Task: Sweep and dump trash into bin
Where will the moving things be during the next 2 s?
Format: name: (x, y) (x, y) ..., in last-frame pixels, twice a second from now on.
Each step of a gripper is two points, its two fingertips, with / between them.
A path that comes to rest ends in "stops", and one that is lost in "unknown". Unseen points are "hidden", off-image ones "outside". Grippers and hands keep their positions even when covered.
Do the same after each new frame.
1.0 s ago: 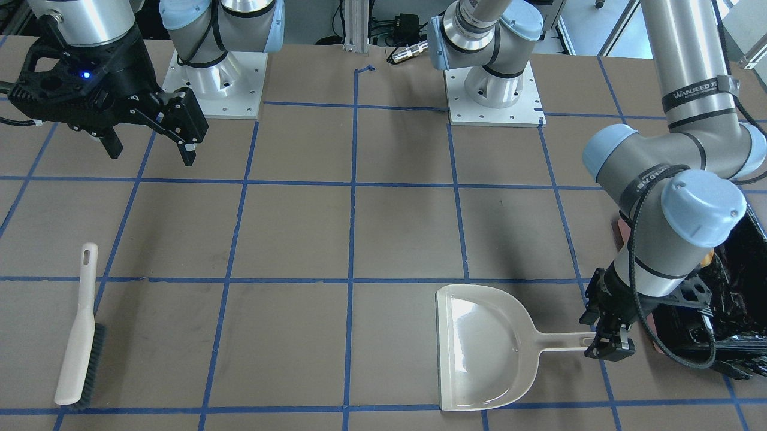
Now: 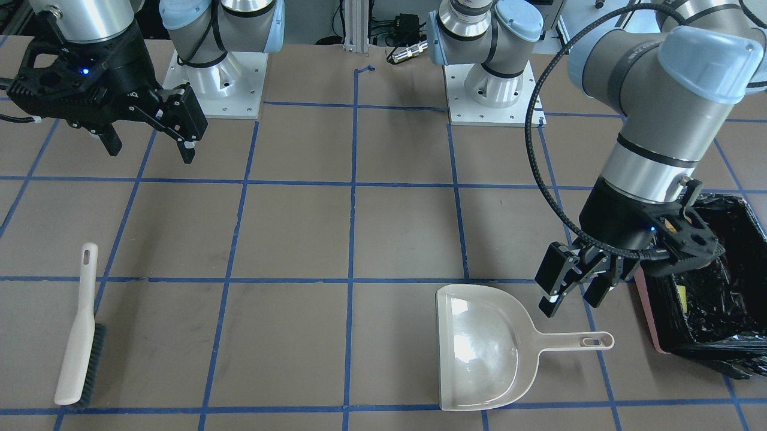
robot's left gripper: (585, 305)/(546, 315) (597, 238)/(539, 240) (586, 194)/(530, 194) (593, 178)/(535, 180) (577, 177)/(519, 178)

